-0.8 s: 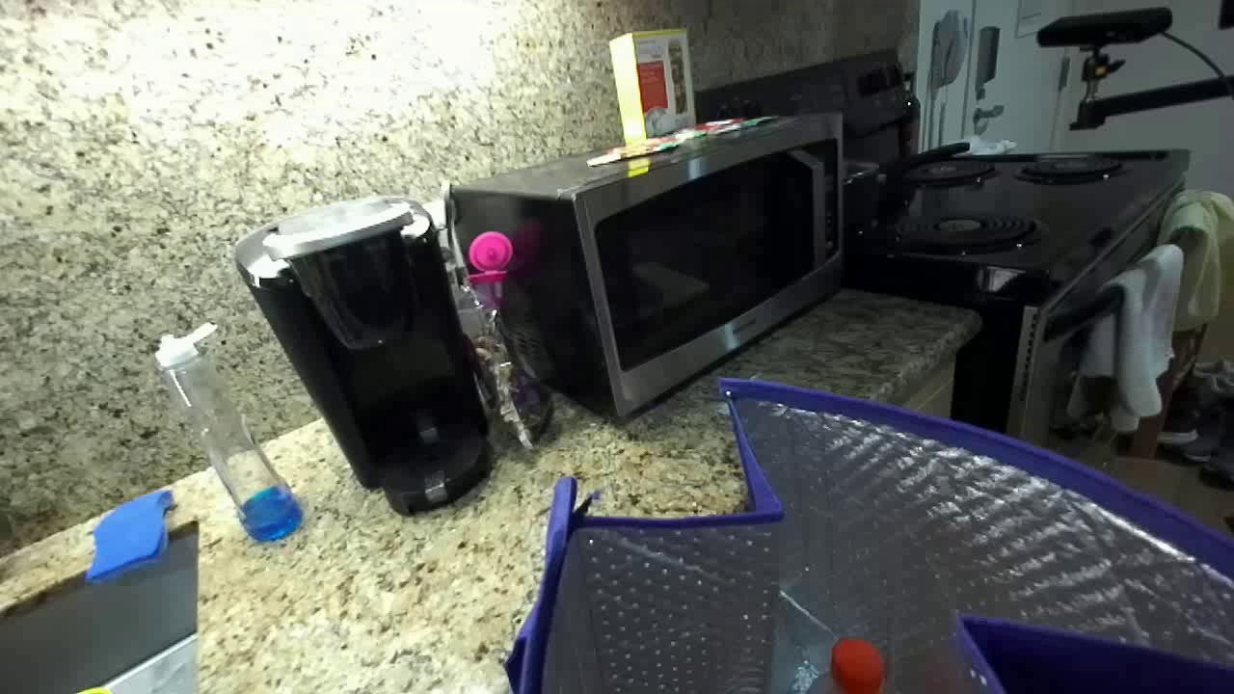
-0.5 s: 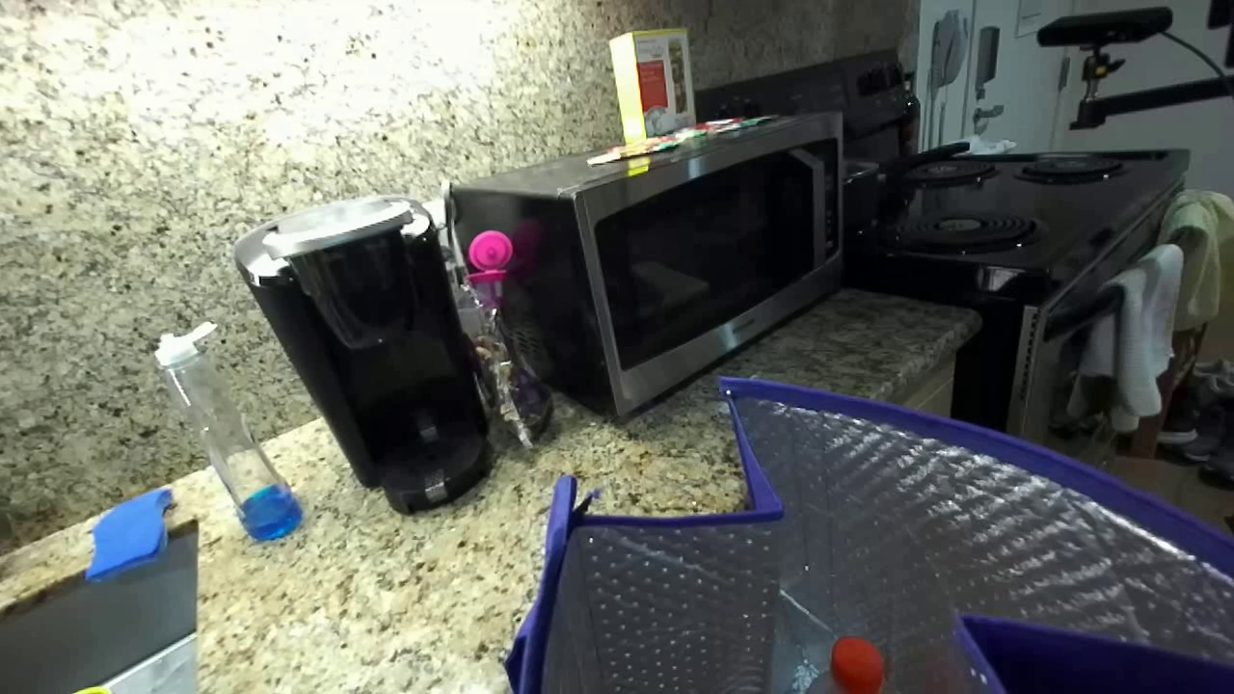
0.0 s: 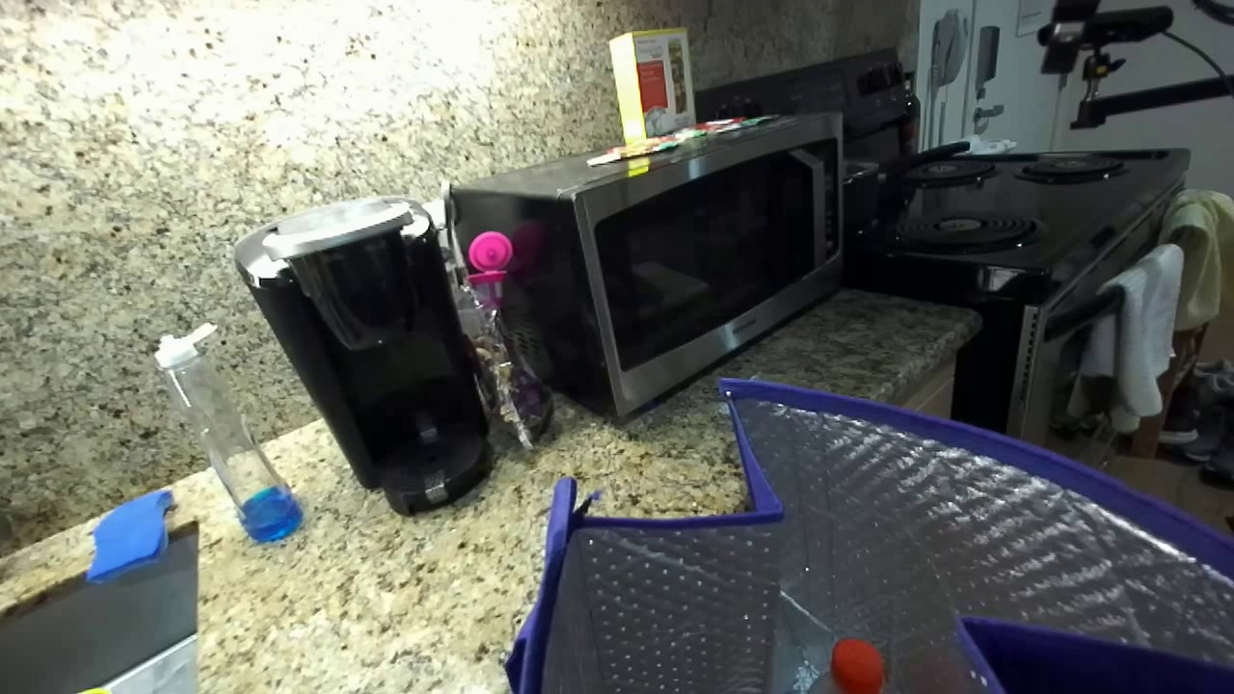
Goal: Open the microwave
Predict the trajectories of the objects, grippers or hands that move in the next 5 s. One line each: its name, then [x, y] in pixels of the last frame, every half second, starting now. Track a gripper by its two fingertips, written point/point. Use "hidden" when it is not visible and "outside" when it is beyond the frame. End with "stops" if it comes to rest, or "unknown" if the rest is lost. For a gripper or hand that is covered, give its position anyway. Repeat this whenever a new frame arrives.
black robot gripper: [1053, 73]/[1066, 66] [995, 86]/[1010, 79] [937, 98]/[953, 93] [881, 115]/[903, 112] [835, 151]/[878, 149] [788, 188]/[853, 187] [779, 197]/[853, 192] [779, 200]/[860, 188] [789, 207]/[860, 187] [784, 210]/[847, 188] [777, 212]/[833, 189]

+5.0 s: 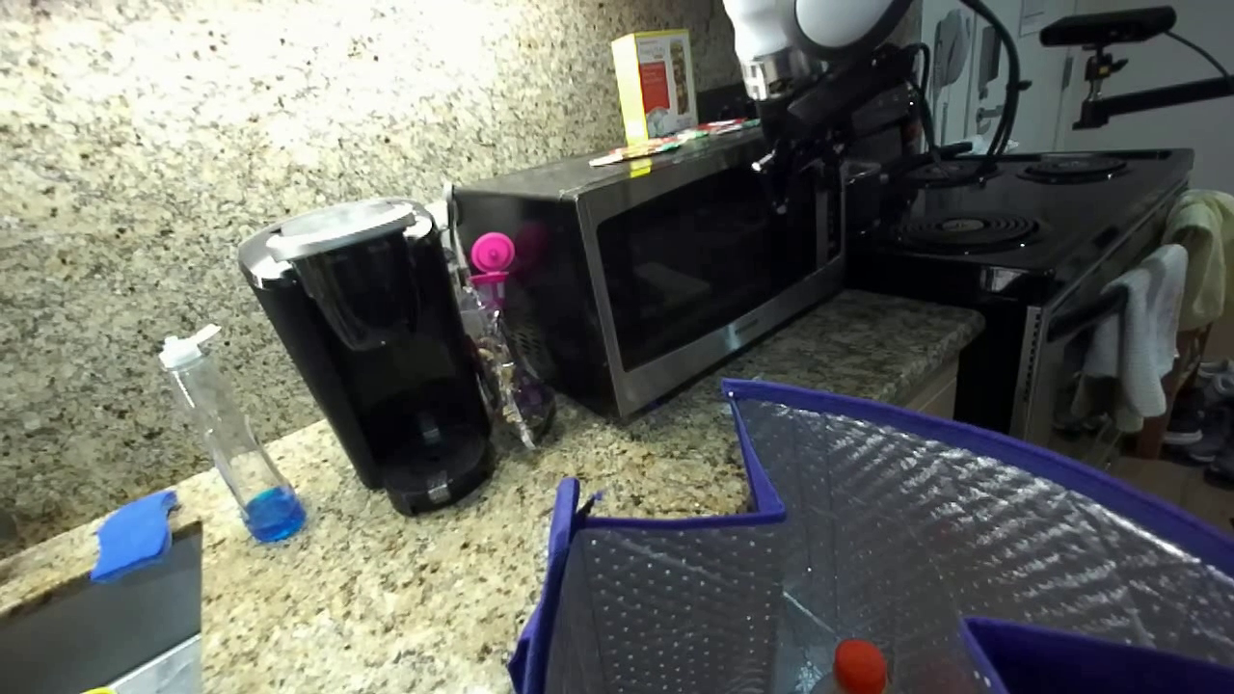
stainless steel microwave door: [708, 254] [708, 254] [708, 254] [708, 254] [712, 257] [728, 263] [751, 272] [781, 286] [790, 292] [798, 296] [788, 290]
black robot gripper: [777, 212]/[833, 189] [800, 221]/[832, 196] [807, 219]/[826, 198] [796, 202]/[818, 190] [814, 197]/[832, 186] [849, 207]/[873, 192] [903, 223]/[935, 204] [987, 221]/[1013, 206] [1015, 171]/[1037, 154] [1041, 123]/[1059, 106] outside

